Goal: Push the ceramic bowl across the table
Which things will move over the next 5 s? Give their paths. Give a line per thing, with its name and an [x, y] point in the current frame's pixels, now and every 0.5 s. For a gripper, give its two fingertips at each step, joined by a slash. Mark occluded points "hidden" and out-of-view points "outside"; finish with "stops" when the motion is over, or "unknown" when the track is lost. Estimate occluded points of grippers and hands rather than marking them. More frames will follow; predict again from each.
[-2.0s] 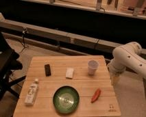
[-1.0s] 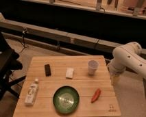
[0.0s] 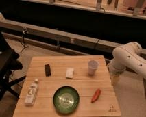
robot's right gripper: [112, 85]/[108, 69] [111, 86]/[107, 70] [110, 87]/[105, 70] [109, 87]/[104, 71] [108, 88]/[104, 71] [108, 89]/[103, 72] [107, 89]/[102, 73] [107, 90]/[101, 73] [106, 91]/[101, 74] [104, 89]/[100, 77] [101, 88]/[99, 81]

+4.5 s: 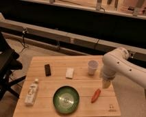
robot's right gripper: [104, 89]/[100, 77] [101, 88]/[99, 81] [99, 87]/[98, 86] [98, 88]/[97, 87] [97, 89]/[96, 88] [95, 91]/[95, 89] [94, 92]/[94, 91] [93, 93]/[93, 92] [92, 94]/[92, 93] [91, 95]/[90, 94] [90, 97]/[89, 95]

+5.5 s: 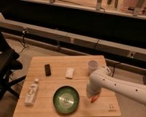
green ceramic bowl: [66, 100] [66, 100] [66, 100] [66, 100] [66, 100] [65, 100] [64, 100] [62, 100] [61, 101] [59, 101] [57, 102]
robot's right gripper: [88, 98]/[88, 96] [87, 98]/[86, 97] [85, 99]/[84, 97] [83, 99]/[83, 98] [82, 99]/[81, 98] [81, 100]/[80, 98] [79, 100]/[78, 99] [77, 100]/[77, 99] [76, 100]/[75, 99] [74, 100]/[74, 99] [73, 100]/[72, 99]

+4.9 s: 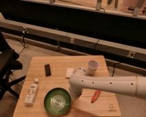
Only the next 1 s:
green ceramic bowl: [58, 102] [56, 103] [55, 104]
robot's right gripper: [73, 100]/[72, 99] [72, 100]/[71, 99] [69, 100]/[69, 99]

